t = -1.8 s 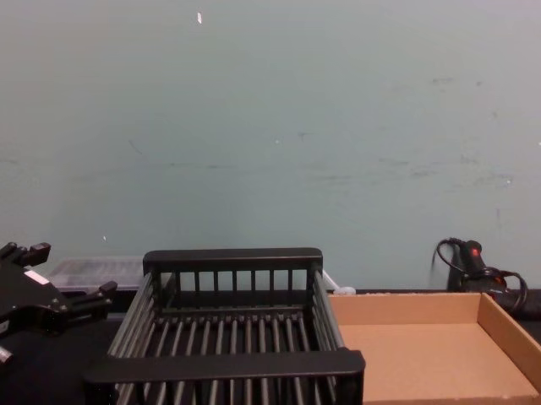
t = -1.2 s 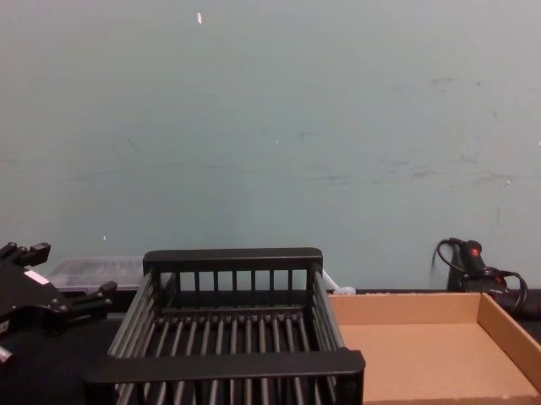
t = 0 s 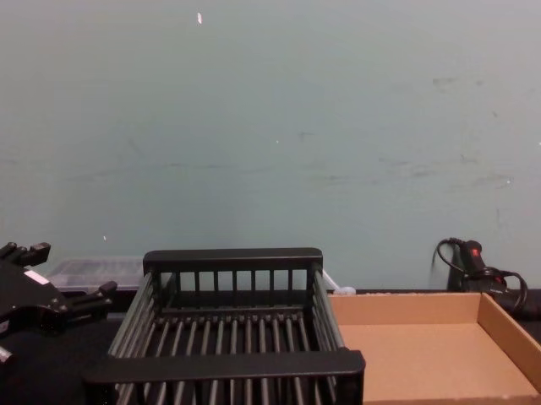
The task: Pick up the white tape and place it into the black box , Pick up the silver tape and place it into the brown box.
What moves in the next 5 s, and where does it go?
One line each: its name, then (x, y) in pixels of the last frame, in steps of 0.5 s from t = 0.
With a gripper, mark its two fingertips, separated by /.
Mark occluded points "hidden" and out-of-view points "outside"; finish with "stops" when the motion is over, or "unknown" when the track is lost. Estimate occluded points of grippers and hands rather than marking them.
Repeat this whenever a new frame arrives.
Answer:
silver tape roll: hidden hidden hidden (529, 373) (503, 348) (478, 330) (474, 350) (474, 373) stops
right gripper: outside outside outside (538, 352)/(539, 347) (509, 328)/(516, 323) (483, 312)/(490, 307) (473, 310)/(493, 302) (466, 312)/(502, 299) (457, 315)/(509, 298) (452, 332)/(504, 306) (449, 358)/(493, 341)

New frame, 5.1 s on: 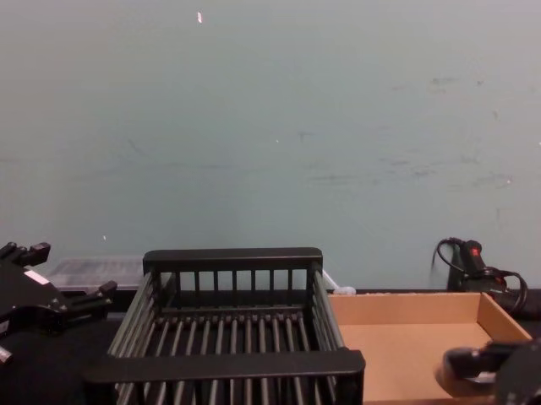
right gripper: (449, 364)/(490, 349) (402, 403)/(440, 393) outside outside outside outside outside outside outside outside outside

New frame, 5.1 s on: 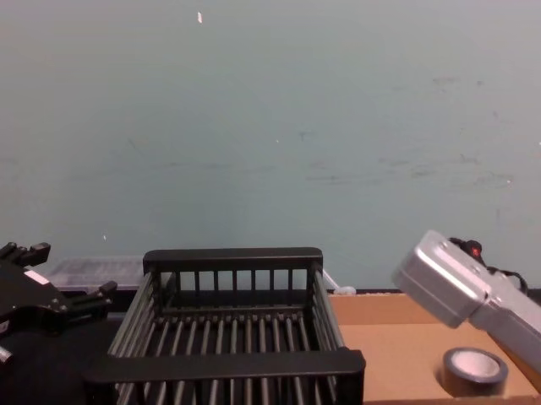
white tape roll: hidden hidden hidden (473, 365) (409, 304) (345, 283) (298, 282) (282, 282) (279, 322) (276, 366) (276, 366)
right gripper: outside outside outside (479, 337)/(485, 329) (418, 280)/(425, 274) (355, 262)/(362, 255) (311, 260)/(318, 254) (296, 261)/(303, 255) (288, 265)/(307, 250) (281, 269)/(318, 243) (289, 265)/(338, 231)

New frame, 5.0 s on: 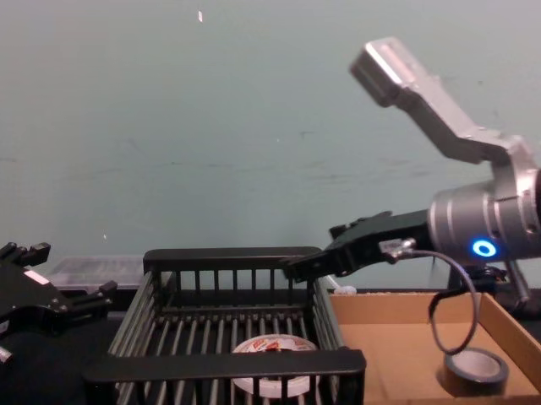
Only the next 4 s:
right gripper: (282, 267)/(331, 233) (377, 237)/(436, 203) (440, 285)/(505, 245) (455, 302)/(522, 263) stops

